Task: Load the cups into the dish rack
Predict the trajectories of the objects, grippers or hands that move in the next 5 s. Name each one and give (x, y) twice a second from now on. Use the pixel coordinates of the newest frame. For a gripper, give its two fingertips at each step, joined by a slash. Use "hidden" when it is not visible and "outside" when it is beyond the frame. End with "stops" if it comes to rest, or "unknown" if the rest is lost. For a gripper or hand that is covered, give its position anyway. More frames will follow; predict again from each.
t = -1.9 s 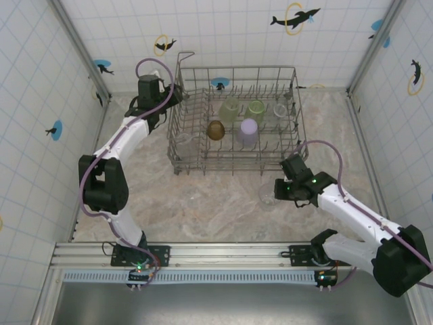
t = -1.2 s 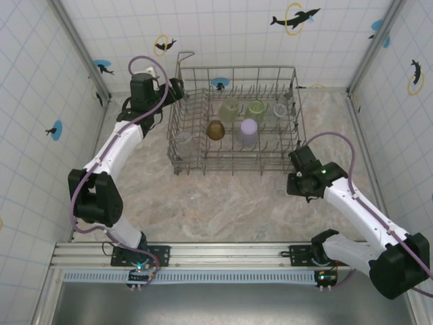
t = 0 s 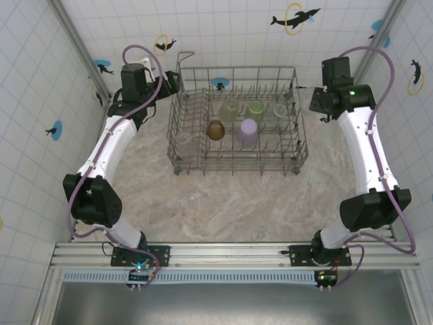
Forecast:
clear plastic cup: hidden (252, 89) (230, 89) (219, 87) (215, 81) (215, 82) (214, 81) (218, 86) (219, 88) (217, 90) (209, 101)
robot's left gripper: (158, 84)/(179, 76) (174, 76)/(192, 71) (193, 80)/(205, 77) (202, 82)/(208, 78) (205, 82)/(208, 78) (205, 84)/(206, 80) (205, 84)/(205, 80) (206, 87)/(207, 84) (205, 88)/(209, 88) (202, 89)/(212, 93) (194, 92)/(207, 99)
robot's right gripper: (326, 104)/(327, 104) (266, 89)/(267, 89) (241, 85)/(241, 85) (229, 84)/(230, 84) (224, 79)/(224, 79) (222, 80)/(222, 80) (221, 79)/(221, 79) (219, 77)/(220, 78) (227, 78)/(229, 79) (249, 88)/(257, 88) (258, 110)/(276, 108)

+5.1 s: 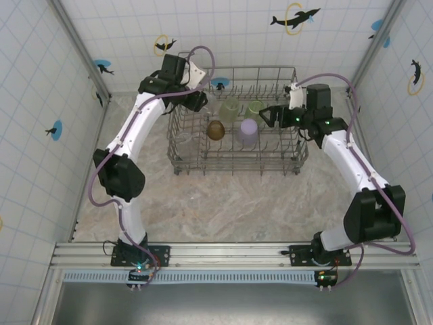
robot's left gripper: (193, 95)/(206, 102) (183, 96)/(196, 105) (186, 110)/(198, 121) (184, 115)/(195, 126) (183, 113)/(194, 125) (184, 113)/(194, 125) (181, 108)/(196, 126) (182, 96)/(198, 113) (194, 90)/(213, 106) (206, 86)/(229, 97) (211, 94)/(233, 104)
robot's right gripper: (260, 112)/(279, 110) (265, 115)/(286, 112) (265, 121)/(286, 117) (264, 122)/(285, 119) (263, 122)/(284, 119) (262, 123)/(283, 119) (261, 123)/(282, 119) (262, 123)/(283, 120) (282, 117)/(306, 122) (327, 127)/(352, 142) (340, 171)/(360, 186)

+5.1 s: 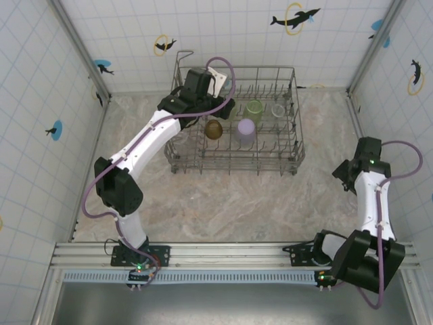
clear plastic cup: (359, 200) (359, 200) (359, 200) hidden hidden hidden (253, 74) (239, 73) (233, 73) (238, 74) (227, 74)
robot's left gripper: (211, 94)/(234, 104) (213, 91)/(236, 101) (213, 91)/(235, 102) (212, 91)/(234, 101) (205, 84)/(228, 90) (191, 69)/(212, 67) (204, 64)/(217, 57) (215, 68)/(221, 61) (214, 76)/(217, 67) (210, 71)/(212, 62) (214, 73)/(213, 63)
robot's right gripper: (342, 175)/(360, 191) (341, 187)/(350, 195) (347, 190)/(347, 191) (350, 175)/(350, 176) (353, 136)/(354, 136) (328, 92)/(329, 93) (272, 69)/(272, 69) (242, 70)/(243, 70) (237, 71)/(237, 71) (246, 74)/(246, 74) (234, 72)/(234, 72)

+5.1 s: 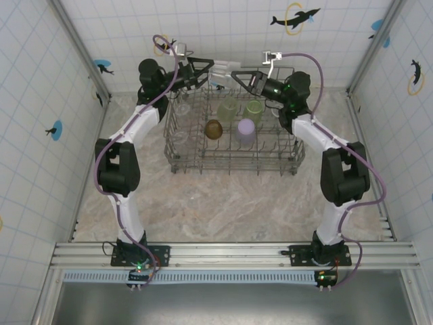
clear plastic cup: (225, 74) (222, 71) (217, 67) (212, 64) (206, 60) hidden hidden hidden hidden hidden hidden
robot's left gripper: (214, 73)/(214, 63) (220, 73)/(219, 68) (220, 73)/(219, 68) (217, 71)/(217, 66) (199, 60)/(208, 59) (192, 68)/(206, 71) (187, 82)/(201, 87) (188, 84)/(201, 90) (186, 92)/(199, 99) (186, 88)/(204, 100) (185, 84)/(203, 96)
robot's right gripper: (232, 73)/(232, 73) (229, 70)/(229, 70) (229, 70)/(229, 70) (232, 72)/(233, 73) (247, 81)/(253, 81) (254, 104)/(264, 104) (255, 114)/(265, 114) (255, 119)/(265, 119) stops

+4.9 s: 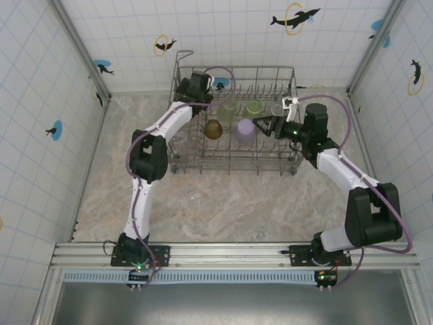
robot's left gripper: (185, 85)/(203, 97) (184, 83)/(202, 94) (181, 77)/(200, 87) (168, 61)/(191, 69) (157, 66)/(183, 69) (139, 80)/(164, 78) (141, 85)/(165, 82) (154, 85)/(169, 84) (167, 85)/(168, 85) (166, 86)/(177, 86) (174, 86)/(176, 86)
robot's right gripper: (254, 120)/(263, 120) (251, 121)/(261, 122) (247, 120)/(258, 119) (237, 113)/(250, 112) (213, 104)/(230, 101) (195, 109)/(213, 100) (190, 104)/(210, 99) (187, 101)/(207, 98) (187, 98)/(208, 95) (190, 95)/(210, 94) (190, 93)/(210, 92)

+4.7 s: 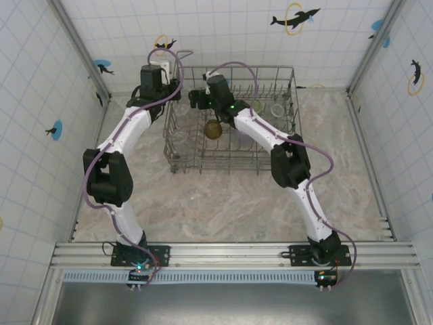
clear plastic cup: (185, 114) (184, 114) (184, 116) (185, 120) (187, 121) stops
grey wire dish rack: (234, 122) (234, 122) (233, 125) (235, 130) (237, 132) stops
amber cup: (213, 129) (213, 129) (212, 133) (214, 137) (216, 139) stops
lavender cup: (246, 132) (245, 132) (245, 135) (247, 141) (248, 143) (248, 143) (249, 143) stops
robot's left gripper: (171, 84)/(180, 84) (174, 86)/(175, 86) (174, 89)/(175, 89) (176, 93)/(177, 93) (178, 94)/(179, 94) (179, 94)/(179, 94) stops
robot's right gripper: (190, 94)/(210, 92) (190, 94)/(210, 93) (190, 94)/(210, 94) (188, 97)/(208, 98) (190, 108)/(209, 108) (192, 107)/(208, 108) (192, 103)/(204, 103) (190, 104)/(205, 105) (190, 106)/(207, 107) (192, 109)/(209, 109) (194, 111)/(207, 110)

